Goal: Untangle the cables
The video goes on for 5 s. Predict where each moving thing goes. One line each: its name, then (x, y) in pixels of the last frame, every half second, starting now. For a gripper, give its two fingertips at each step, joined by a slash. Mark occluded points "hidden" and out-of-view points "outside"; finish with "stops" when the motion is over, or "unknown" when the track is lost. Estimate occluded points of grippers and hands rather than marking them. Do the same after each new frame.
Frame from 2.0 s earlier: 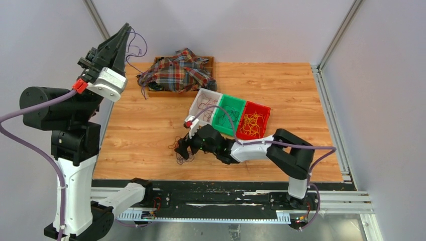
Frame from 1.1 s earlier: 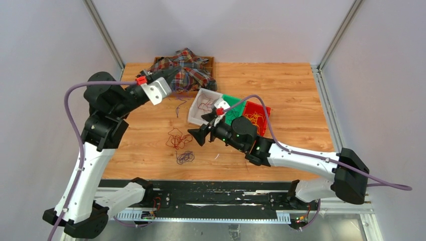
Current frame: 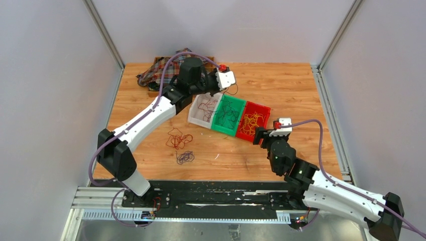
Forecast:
purple cable: (226, 107) (230, 104) (230, 112) (229, 116) stops
robot's left gripper: (231, 82)/(231, 82) (238, 75)/(238, 75) (235, 87)/(235, 87) (233, 99)/(233, 99) (232, 103)/(231, 109) (235, 88)/(233, 105) (232, 100)/(232, 114) (230, 111)/(231, 118) (232, 99)/(232, 115) (202, 83)/(209, 102) (158, 92)/(173, 106)
robot's right gripper: (257, 126)/(274, 126) (258, 128)/(275, 128) (261, 128)/(278, 129) (262, 128)/(279, 129) (265, 128)/(281, 129) (266, 128)/(282, 129) (266, 129)/(281, 129) (268, 129)/(278, 130) (267, 127)/(278, 128) (241, 129)/(257, 125) (179, 161)/(188, 149)

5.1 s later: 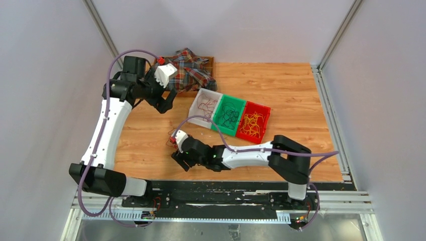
purple cable: hidden hidden (194, 140) (197, 135) (200, 130) (202, 126) (198, 119) (194, 124) (195, 124) (198, 116) (203, 117)
robot's left gripper: (158, 93)/(172, 106) (160, 92)/(174, 106) (171, 106)/(180, 122) (185, 124)/(191, 138) (190, 126)/(194, 132) (195, 124)/(198, 126) (191, 111)/(191, 111) (187, 114)/(187, 114) (189, 116)/(189, 116) (190, 114)/(190, 114) (191, 100)/(191, 100)
robot's right gripper: (179, 162)/(187, 151) (189, 158)/(190, 158) (199, 144)/(199, 144) (197, 136)/(198, 135) (202, 132)/(202, 132) (203, 129)/(203, 129) (215, 128)/(217, 127) (211, 122)/(224, 116) (187, 120)/(198, 110) (188, 119)/(195, 114) (198, 136)/(205, 132)

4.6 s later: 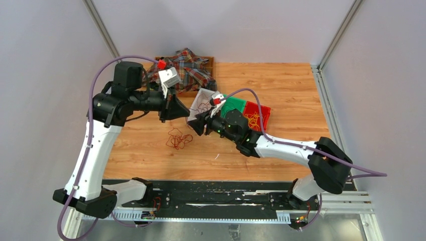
purple cable: (198, 115) (203, 117) (209, 118) (228, 108) (230, 113) (228, 115) stops
robot's left gripper: (190, 113)/(190, 113) (191, 99)/(191, 99) (211, 99)/(211, 99) (229, 90)/(229, 90) (232, 95)/(232, 95) (227, 100)/(227, 100) (230, 114)/(230, 114) (228, 99)/(234, 115) (193, 93)/(201, 109) (168, 125)/(177, 138) (172, 133)/(172, 133)
robot's right gripper: (188, 122)/(195, 116) (201, 139)/(209, 134) (231, 138)/(245, 131) (257, 143)/(273, 139) (264, 138)/(280, 137) (264, 137)/(280, 136) (264, 137)/(280, 136) (263, 136)/(278, 135) (257, 132)/(273, 130) (240, 130)/(256, 126) (239, 128)/(251, 125)

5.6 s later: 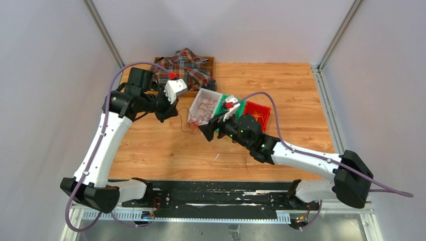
red cable: (191, 123) (190, 118) (189, 115) (188, 114) (186, 124) (181, 119) (198, 105) (202, 103) (203, 106) stops
robot's left gripper: (178, 114)/(178, 114) (185, 110)/(185, 110) (186, 94)/(186, 94) (178, 81)/(178, 81) (171, 64)/(171, 64) (169, 58)/(169, 58) (180, 42)/(180, 42) (192, 33)/(192, 33) (197, 35)/(197, 35) (202, 78)/(202, 78) (208, 82)/(208, 82)
robot's right gripper: (199, 126)/(213, 117) (181, 121)/(192, 111) (182, 122)/(190, 116) (187, 126)/(192, 123) (197, 143)/(206, 138) (200, 136)/(208, 131) (215, 124)/(227, 119) (227, 119)/(240, 116) (229, 120)/(243, 118) (237, 117)/(251, 116) (242, 117)/(255, 116)

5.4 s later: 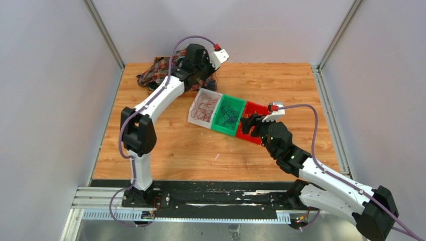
robot's left gripper: (212, 71)/(212, 71) (214, 75)/(214, 75) (209, 93)/(209, 93) (205, 93)/(208, 102) (209, 91)/(211, 99) (211, 103)/(212, 104) (196, 76)/(205, 92) (148, 106)/(165, 112) (152, 121)/(169, 125) (151, 114)/(169, 118) (152, 114)/(169, 118)
robot's right gripper: (242, 118)/(255, 117) (243, 118)/(256, 118) (244, 120)/(256, 119) (245, 122)/(257, 121) (246, 121)/(258, 120) (248, 120)/(260, 120) (252, 114)/(270, 115) (295, 107)/(313, 113) (303, 126)/(321, 135) (286, 124)/(305, 127) (284, 120)/(304, 123)

